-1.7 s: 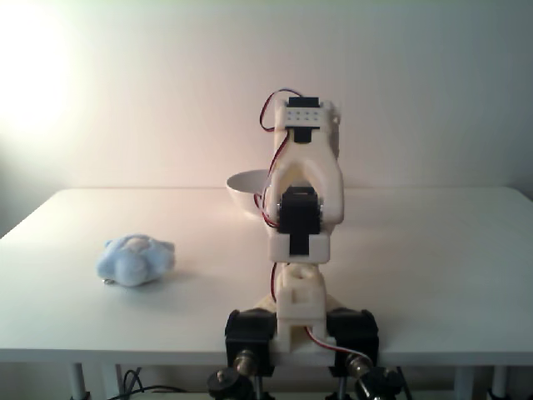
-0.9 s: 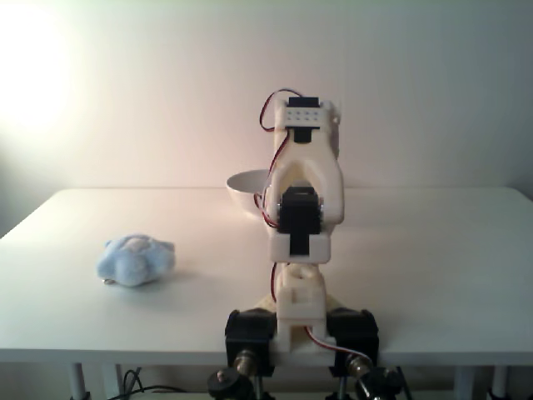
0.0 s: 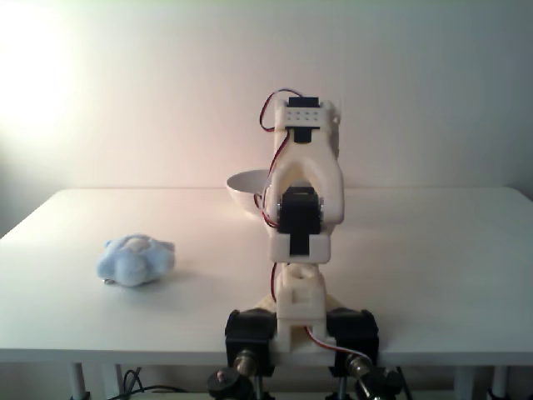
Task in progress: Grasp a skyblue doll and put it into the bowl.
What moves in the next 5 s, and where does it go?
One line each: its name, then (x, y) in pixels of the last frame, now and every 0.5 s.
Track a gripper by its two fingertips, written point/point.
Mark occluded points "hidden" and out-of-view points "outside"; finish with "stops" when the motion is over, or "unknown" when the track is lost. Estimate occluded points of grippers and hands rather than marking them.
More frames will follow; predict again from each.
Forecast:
white robot gripper: (291, 215)/(298, 215) (293, 202)/(300, 202) (295, 185)/(301, 185) (294, 147)/(301, 147) (277, 126)/(301, 129) (234, 116)/(289, 123) (192, 106)/(265, 115) (164, 95)/(235, 103) (123, 104)/(192, 107) (97, 154)/(161, 156) (100, 208)/(161, 210)

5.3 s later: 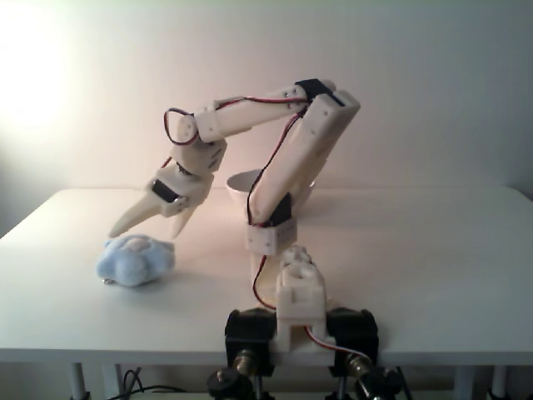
sky-blue plush doll: (136, 260) (136, 260) (134, 256) (126, 240) (127, 240) (129, 243) (131, 245) (133, 244) (133, 245) (127, 247) (129, 242)
white robot gripper: (110, 236)/(172, 238) (110, 257)/(174, 256) (127, 272)/(177, 267) (165, 269)/(177, 268) (148, 249)/(171, 246) (123, 227)/(164, 219) (103, 212)/(159, 204) (98, 219)/(160, 218) (95, 230)/(160, 232) (98, 249)/(159, 244) (110, 254)/(145, 245)

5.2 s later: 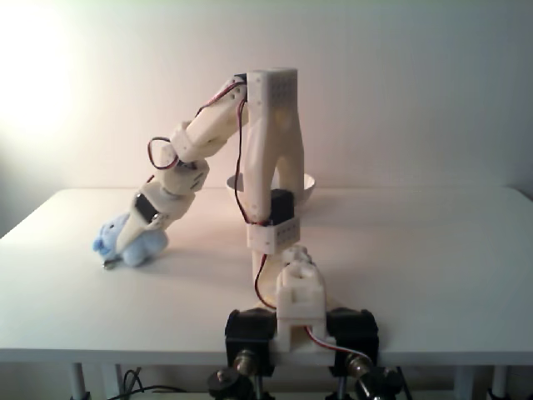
sky-blue plush doll: (131, 239) (177, 192) (222, 145) (261, 109) (266, 136) (272, 171) (277, 185) stops
white robot gripper: (117, 252)/(138, 243) (165, 203)/(186, 197) (214, 154)/(233, 150) (255, 117)/(273, 116) (259, 143)/(276, 140) (237, 144)/(278, 150) (232, 130)/(283, 140) (253, 115)/(289, 122) (283, 78)/(292, 78) (284, 17)/(292, 17) (284, 61)/(292, 61)

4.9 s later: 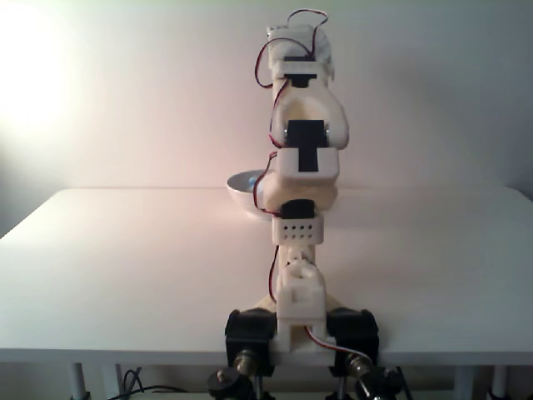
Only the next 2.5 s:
white robot gripper: (284, 46)/(292, 46) (284, 120)/(292, 120) (282, 192)/(290, 192) (282, 211)/(290, 211) (282, 216)/(290, 216) (282, 216)/(290, 216)

